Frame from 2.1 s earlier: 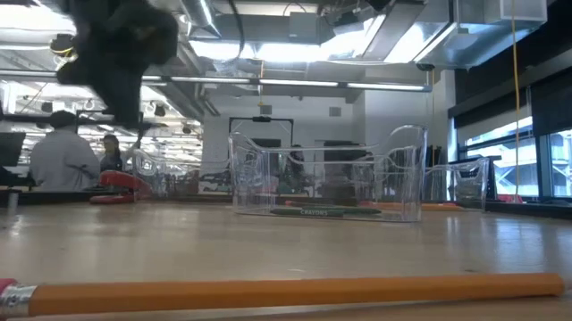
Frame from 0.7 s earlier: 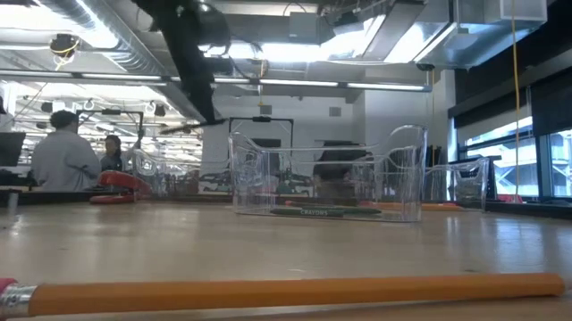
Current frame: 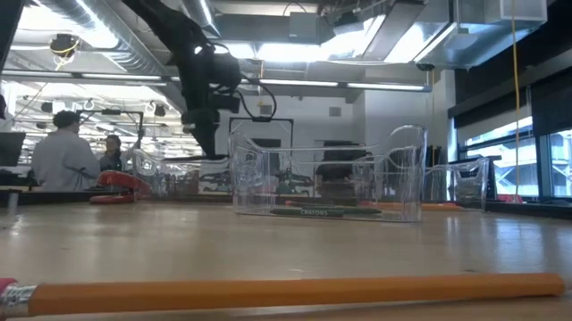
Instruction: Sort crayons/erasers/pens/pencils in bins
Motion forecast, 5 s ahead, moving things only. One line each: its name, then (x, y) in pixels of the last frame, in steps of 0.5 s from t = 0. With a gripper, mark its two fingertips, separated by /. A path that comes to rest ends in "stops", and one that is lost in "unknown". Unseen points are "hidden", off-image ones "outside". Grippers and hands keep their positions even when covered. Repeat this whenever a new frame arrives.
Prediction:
black pen: (196, 159) (197, 165) (197, 182) (197, 185) (197, 198) stops
orange pencil with pink eraser cap: (284, 292) (284, 292) (284, 292) (284, 292) (284, 292) (284, 292) (284, 292) (284, 292) (284, 292) (284, 292) (299, 280)
robot's left gripper: (212, 157)/(212, 157) (217, 163)/(217, 163) (213, 182)/(213, 182) (214, 181)/(214, 182) (212, 163)/(212, 165) (194, 87)/(196, 85) (169, 26)/(168, 19) outside outside outside outside
robot's right gripper: outside outside (321, 6)/(322, 10) (323, 18)/(324, 21) (323, 18)/(324, 21) (316, 4)/(316, 7) outside outside outside outside/(371, 32) (508, 271)/(425, 257)

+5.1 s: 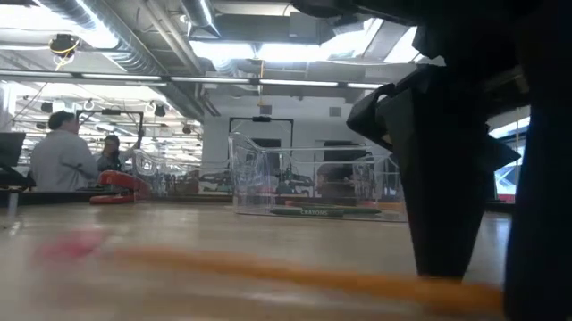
orange pencil with pink eraser cap: (302, 276) (318, 270) (333, 264) (341, 262) (359, 254) (359, 253) (362, 250) (367, 245) stops
robot's right gripper: outside/(430, 292) outside/(407, 295) (436, 308)/(426, 298) (430, 303)/(428, 301) (400, 250)/(400, 249) (408, 258)/(407, 257) (432, 278)/(427, 274) (456, 282)/(451, 278) (461, 285)/(452, 277) (488, 282)/(473, 273) (491, 281)/(478, 273)

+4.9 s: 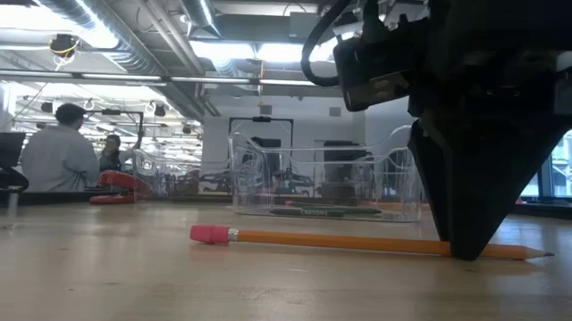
orange pencil with pink eraser cap: (371, 243) (370, 243) (369, 243) (368, 242) (366, 242) (331, 234) (306, 235) (301, 235) stops
robot's right gripper: (496, 282)/(483, 274) (486, 280)/(471, 271) (465, 274)/(458, 269) (459, 280)/(457, 278) (438, 258)/(436, 257) (410, 221)/(409, 221) (384, 224)/(384, 224) (352, 211)/(352, 211) (355, 235)/(350, 228) (366, 255)/(360, 247) (364, 255)/(364, 254)

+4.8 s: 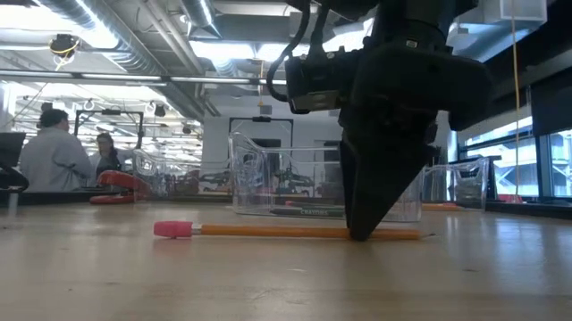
orange pencil with pink eraser cap: (295, 232) (305, 233) (301, 233) (297, 234) (297, 234) (297, 234) (297, 234) (297, 234) (295, 220) (291, 186) (288, 152)
robot's right gripper: (364, 255)/(362, 252) (364, 255)/(363, 255) (344, 234)/(344, 234) (341, 233)/(341, 232) (314, 208)/(314, 209) (181, 147)/(192, 154) (168, 162)/(178, 166) (159, 208)/(170, 209) (172, 235)/(182, 233) (188, 241)/(189, 241) (176, 185)/(178, 185)

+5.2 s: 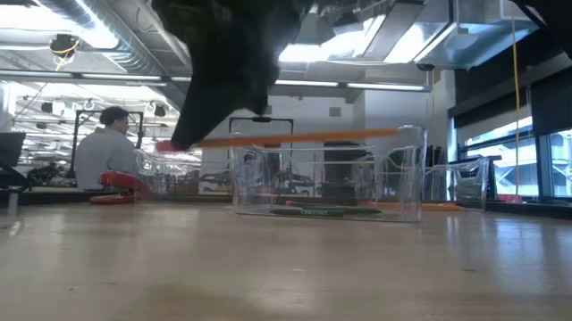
orange pencil with pink eraser cap: (286, 138) (302, 65) (340, 38) (369, 47) (377, 70) (382, 86) (395, 113) (408, 140) (420, 167) (426, 195) (429, 207)
robot's left gripper: outside outside outside outside outside (165, 10)/(165, 4) (174, 15)/(175, 10) (184, 7)/(185, 1) (187, 3)/outside (184, 4)/outside (64, 12)/(57, 0)
robot's right gripper: (176, 145)/(178, 147) (205, 75)/(206, 78) (261, 60)/(262, 62) (316, 74)/(316, 74) (333, 96)/(334, 95) (346, 109)/(347, 109) (386, 137)/(386, 137) (384, 176)/(384, 176) (375, 186)/(375, 185) (381, 183)/(380, 180) (356, 118)/(355, 121)

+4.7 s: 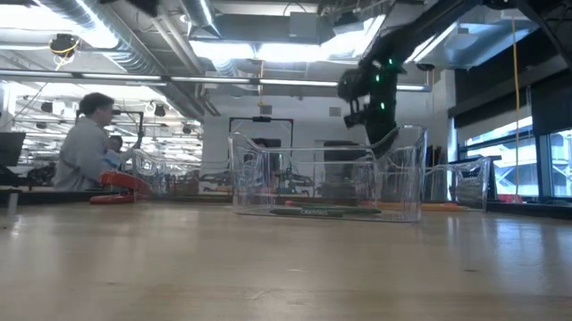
dark pen: hidden hidden hidden hidden hidden hidden hidden hidden (132, 61) (199, 77) (288, 100)
robot's left gripper: (158, 13)/(159, 5) outside outside outside outside outside outside outside (34, 94)/(32, 93) (231, 50)/(231, 50) (305, 111)/(305, 111)
robot's right gripper: (378, 167)/(378, 165) (348, 66)/(344, 72) outside outside outside outside outside outside outside outside outside

